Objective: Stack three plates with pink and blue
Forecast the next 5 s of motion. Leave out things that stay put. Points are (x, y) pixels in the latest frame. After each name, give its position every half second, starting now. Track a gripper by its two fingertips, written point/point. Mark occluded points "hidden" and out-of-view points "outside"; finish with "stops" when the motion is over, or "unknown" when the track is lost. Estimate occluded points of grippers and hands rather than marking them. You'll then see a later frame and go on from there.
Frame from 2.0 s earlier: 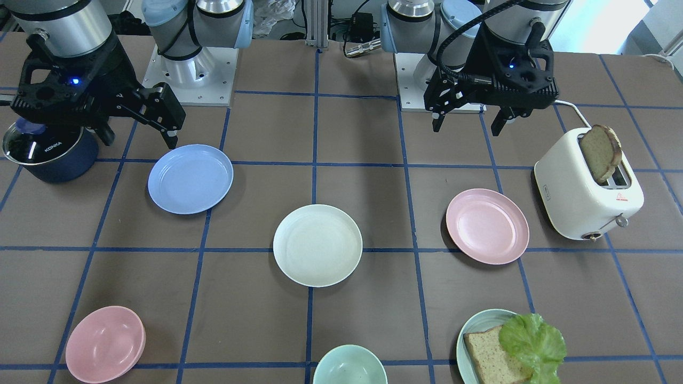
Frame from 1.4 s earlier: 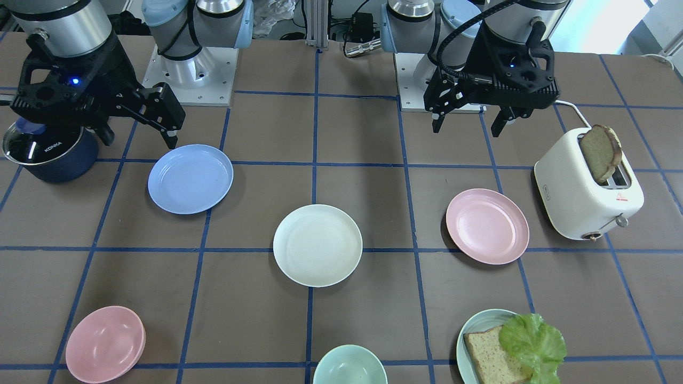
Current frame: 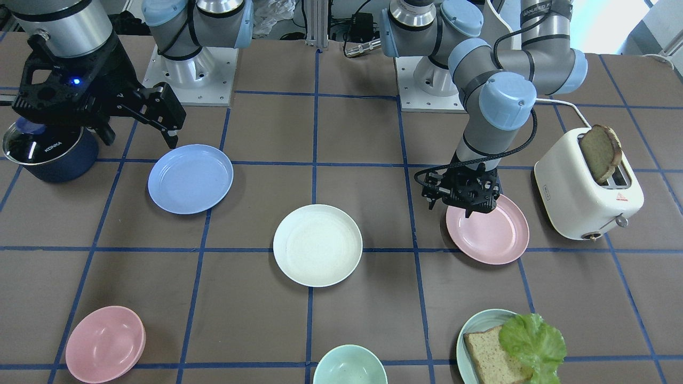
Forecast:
pink plate: (488, 226) (488, 226) (488, 226) (489, 229) (490, 234) (491, 238) (457, 238) (406, 235) (354, 232) (330, 229) (326, 227)
robot's left gripper: (466, 214)/(432, 207) (464, 226)/(436, 219) (465, 233)/(439, 227) (467, 231)/(444, 226) (454, 223)/(446, 222) (453, 223)/(451, 223) (425, 230)/(423, 230) (367, 221)/(366, 221) (316, 213)/(315, 212) (280, 210)/(278, 209) (283, 210)/(281, 209)

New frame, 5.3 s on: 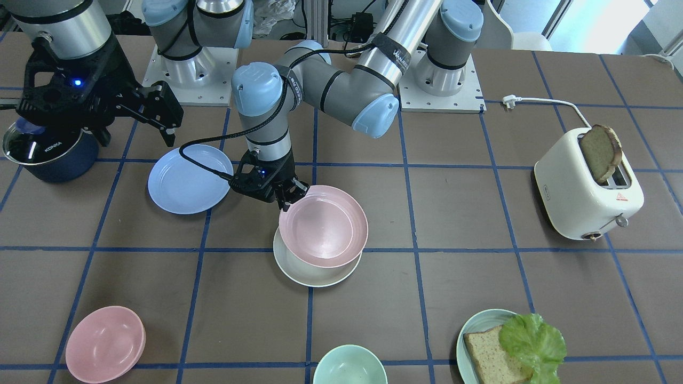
pink plate: (323, 226) (321, 233) (319, 240) stops
robot's left gripper: (284, 213)/(283, 212) (283, 218)/(281, 218) (283, 220)/(277, 218) (292, 218)/(260, 208) (322, 213)/(275, 204) (387, 209)/(333, 204) (432, 177)/(377, 174) (442, 145)/(387, 140) (439, 137)/(384, 131) (439, 137)/(385, 131) (448, 142)/(395, 143)
robot's right gripper: (167, 142)/(107, 142) (167, 142)/(107, 142) (168, 142)/(108, 142) (161, 143)/(101, 142) (124, 140)/(67, 136) (127, 140)/(77, 138) (145, 150)/(103, 149) (161, 157)/(125, 155) (169, 170)/(138, 169) (165, 181)/(142, 180) (160, 180)/(146, 180)

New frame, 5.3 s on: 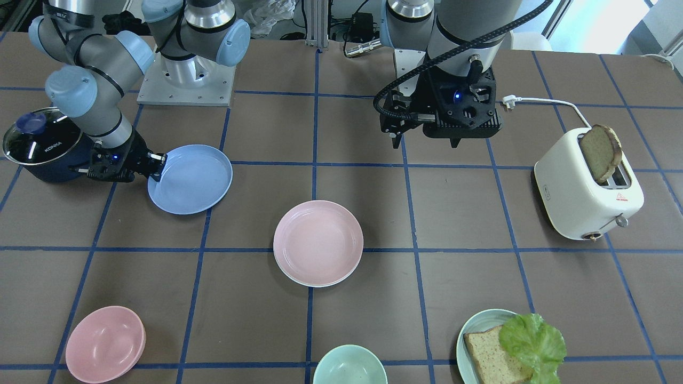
blue plate: (190, 179) (196, 190) (202, 201) (231, 210) (276, 216) (301, 225) (317, 233) (317, 241) stops
robot's left gripper: (451, 143)/(397, 144) (453, 137)/(398, 136) (454, 134)/(398, 132) (456, 133)/(400, 132) (457, 133)/(400, 131) (456, 131)/(399, 129) stops
robot's right gripper: (158, 180)/(148, 180) (155, 182)/(151, 182) (155, 194)/(153, 194) (175, 213)/(174, 214) (243, 214)/(242, 214) (273, 228)/(271, 228) (273, 234)/(270, 235) (273, 236)/(236, 240) (235, 202)/(181, 203) (167, 142)/(106, 134) (156, 118)/(98, 107)

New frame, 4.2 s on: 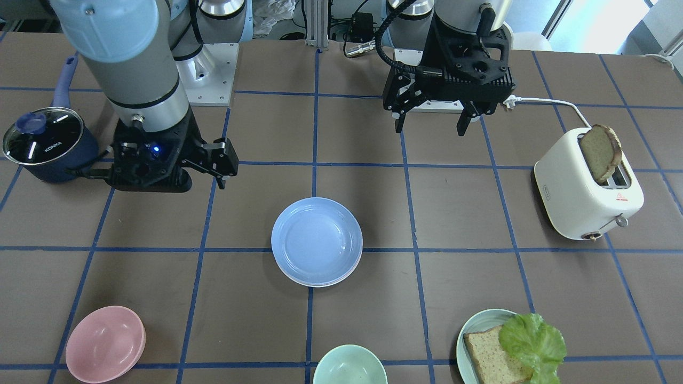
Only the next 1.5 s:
robot's left gripper: (458, 133)/(400, 130) (460, 131)/(402, 127) (461, 135)/(402, 130) (454, 155)/(397, 151)
robot's right gripper: (207, 174)/(149, 171) (154, 125)/(94, 114) (160, 119)/(102, 108) (168, 134)/(108, 129)

